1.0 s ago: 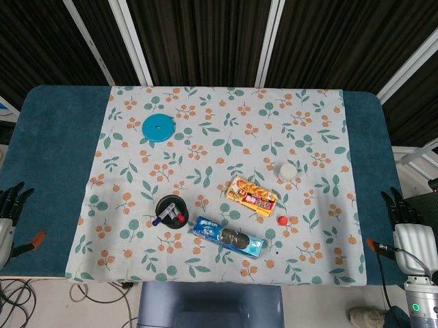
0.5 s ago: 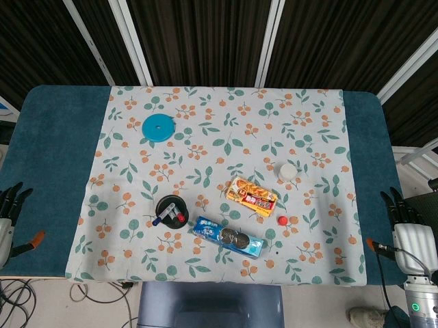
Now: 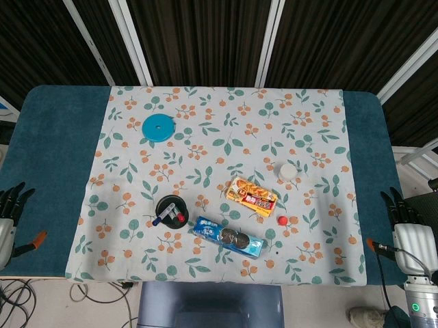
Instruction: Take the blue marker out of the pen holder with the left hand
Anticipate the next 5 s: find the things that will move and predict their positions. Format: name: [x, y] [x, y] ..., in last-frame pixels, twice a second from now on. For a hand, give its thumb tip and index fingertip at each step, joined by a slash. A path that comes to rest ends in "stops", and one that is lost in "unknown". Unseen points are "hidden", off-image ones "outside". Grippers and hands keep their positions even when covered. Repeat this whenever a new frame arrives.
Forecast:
blue-capped marker: [164, 214] [164, 214] [164, 214] [164, 214] [164, 214] [164, 214] [164, 214] [164, 212] [148, 197] [129, 185] [128, 179]
left robot hand: [45, 232]/[34, 189] [62, 228]/[58, 189] [122, 227]/[130, 200] [147, 221]/[153, 205] [155, 224]/[158, 206] [156, 225]/[159, 207] [156, 224]/[159, 206] [158, 220]/[161, 203] [140, 207]/[144, 194] [121, 194]/[125, 184] [121, 185]/[125, 177]

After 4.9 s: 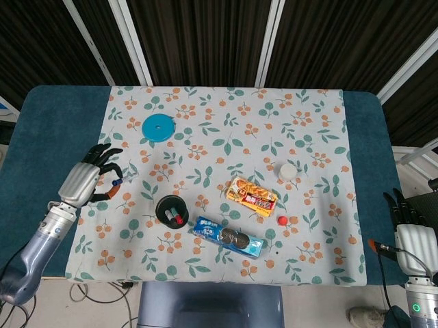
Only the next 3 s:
blue-capped marker: [125, 179] [138, 180] [142, 183] [144, 192] [147, 201] [148, 205] [148, 205]
left robot hand: [118, 185]/[122, 177] [132, 185]/[135, 177] [136, 187]/[139, 180] [137, 194]/[143, 181] [127, 197]/[135, 173] [96, 206]/[101, 172] [49, 233]/[41, 195]

